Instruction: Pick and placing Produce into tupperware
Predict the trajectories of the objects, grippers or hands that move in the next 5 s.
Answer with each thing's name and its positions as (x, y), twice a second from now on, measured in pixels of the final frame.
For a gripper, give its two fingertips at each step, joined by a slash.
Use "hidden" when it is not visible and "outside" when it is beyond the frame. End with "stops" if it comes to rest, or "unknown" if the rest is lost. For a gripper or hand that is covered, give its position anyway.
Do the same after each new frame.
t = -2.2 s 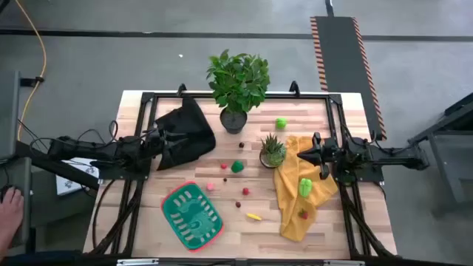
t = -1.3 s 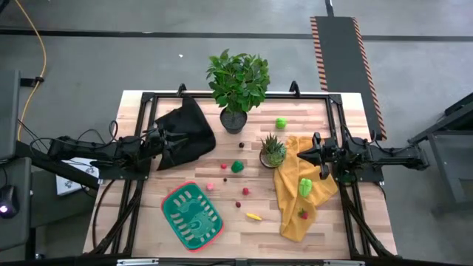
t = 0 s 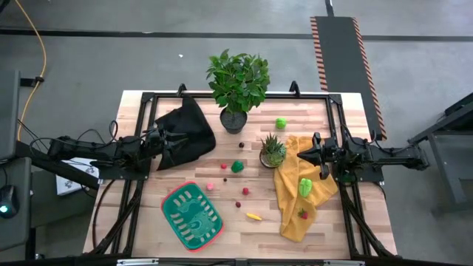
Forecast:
robot's right gripper: (296, 155)/(296, 155) (296, 149)/(296, 149) (297, 145)/(297, 145) (313, 122)/(313, 122) (312, 113)/(312, 113) (299, 104)/(305, 103) (295, 108)/(304, 106) (289, 117)/(297, 116) (285, 122)/(291, 117) (286, 114)/(289, 106) (284, 118)/(284, 107)

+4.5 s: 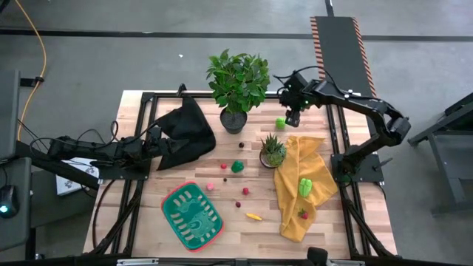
round light green toy fruit: (281, 123) (281, 123) (281, 123) (281, 123) (281, 123) (281, 123) (281, 123) (282, 119) (286, 108) (290, 105) (289, 114)
robot's right gripper: (286, 114)/(289, 106) (284, 118)/(284, 107) (283, 124)/(283, 112) (279, 128)/(280, 117) (279, 129)/(279, 119) (280, 130)/(280, 120) (280, 129)/(280, 120) (279, 127)/(280, 119) (283, 114)/(287, 106) (285, 110)/(290, 103) (285, 117)/(288, 111)

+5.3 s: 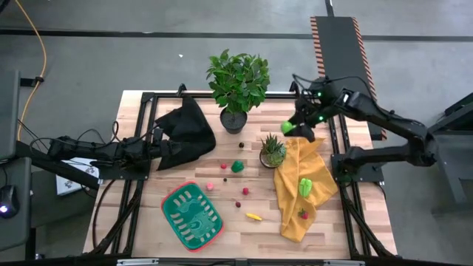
round light green toy fruit: (287, 128) (280, 154) (263, 178) (244, 198) (233, 201) (222, 205) (216, 209) (213, 207) (212, 213) (210, 211) (205, 199)
robot's left gripper: (190, 144)/(190, 144) (190, 144)/(190, 145) (191, 152)/(191, 153) (191, 159)/(190, 159) (189, 161)/(188, 161) (188, 161)/(187, 162) (189, 162)/(188, 163) (189, 161)/(187, 162) (189, 160)/(187, 162) (188, 160)/(186, 161) (184, 153)/(180, 155)
robot's right gripper: (284, 135)/(284, 127) (281, 162)/(279, 153) (260, 187)/(259, 178) (240, 209)/(239, 200) (231, 210)/(229, 198) (218, 217)/(217, 204) (216, 217)/(214, 204) (212, 215)/(210, 202) (213, 224)/(210, 212) (212, 224)/(209, 212) (199, 205)/(197, 193)

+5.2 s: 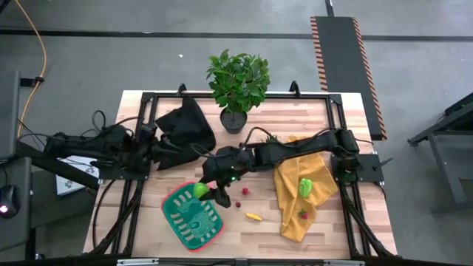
round light green toy fruit: (201, 191) (204, 188) (209, 183) (210, 169) (210, 161) (205, 157) (202, 155) stops
robot's left gripper: (182, 151)/(179, 154) (187, 156)/(184, 161) (189, 155)/(187, 162) (191, 157)/(190, 165) (197, 148)/(198, 166) (200, 148)/(202, 166) (201, 148)/(203, 166) (201, 146)/(204, 165) stops
robot's right gripper: (200, 199)/(198, 187) (203, 195)/(202, 183) (209, 190)/(208, 179) (209, 178)/(208, 168) (209, 170)/(208, 160) (204, 166)/(203, 157) (201, 164)/(200, 154) stops

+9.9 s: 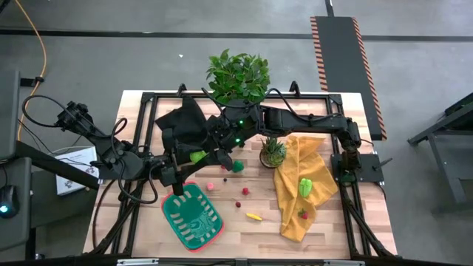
round light green toy fruit: (198, 157) (198, 157) (198, 157) (198, 157) (198, 157) (198, 157) (198, 157) (199, 159) (199, 159) (199, 159) (194, 166)
robot's left gripper: (204, 150)/(206, 164) (204, 151)/(206, 163) (204, 151)/(206, 163) (204, 151)/(206, 163) (204, 151)/(206, 163) (204, 151)/(206, 163) (204, 151)/(206, 163) (204, 152)/(206, 164) (204, 152)/(206, 164) (204, 152)/(206, 163) (199, 159)/(200, 171)
robot's right gripper: (196, 164)/(195, 155) (197, 164)/(195, 155) (197, 164)/(195, 155) (197, 164)/(195, 155) (196, 164)/(195, 155) (196, 164)/(195, 155) (196, 164)/(195, 154) (196, 163)/(194, 152) (195, 163)/(194, 152) (196, 160)/(195, 149) (198, 156)/(197, 145)

